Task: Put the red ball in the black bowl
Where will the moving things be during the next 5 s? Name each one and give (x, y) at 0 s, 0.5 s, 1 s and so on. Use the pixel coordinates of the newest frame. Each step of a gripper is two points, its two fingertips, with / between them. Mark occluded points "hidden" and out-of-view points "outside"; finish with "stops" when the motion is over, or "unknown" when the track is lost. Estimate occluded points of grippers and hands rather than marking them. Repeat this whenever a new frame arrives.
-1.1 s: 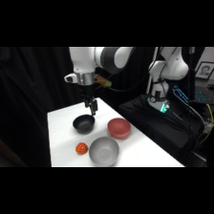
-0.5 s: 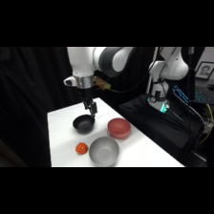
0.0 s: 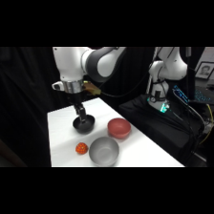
red bumpy ball: (82, 148) (82, 148) (82, 148) (82, 148) (82, 148) (81, 147) (80, 145) (79, 133) (77, 120) (79, 118) (80, 117)
gripper: (79, 114)/(83, 123) (74, 122)/(77, 132) (74, 131)/(77, 142) (77, 139)/(81, 150) (81, 143)/(85, 154) (81, 147)/(82, 152) (81, 146)/(81, 147) (79, 134)/(79, 135) (78, 120)/(78, 121) (79, 112)/(79, 113) (80, 114)/(80, 115)

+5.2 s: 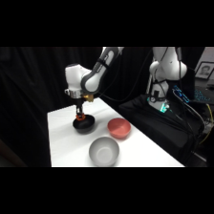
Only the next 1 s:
red bumpy ball: (81, 117) (83, 123) (84, 124)
gripper: (81, 117)/(81, 117) (84, 118)/(83, 122) (83, 111)/(81, 118)

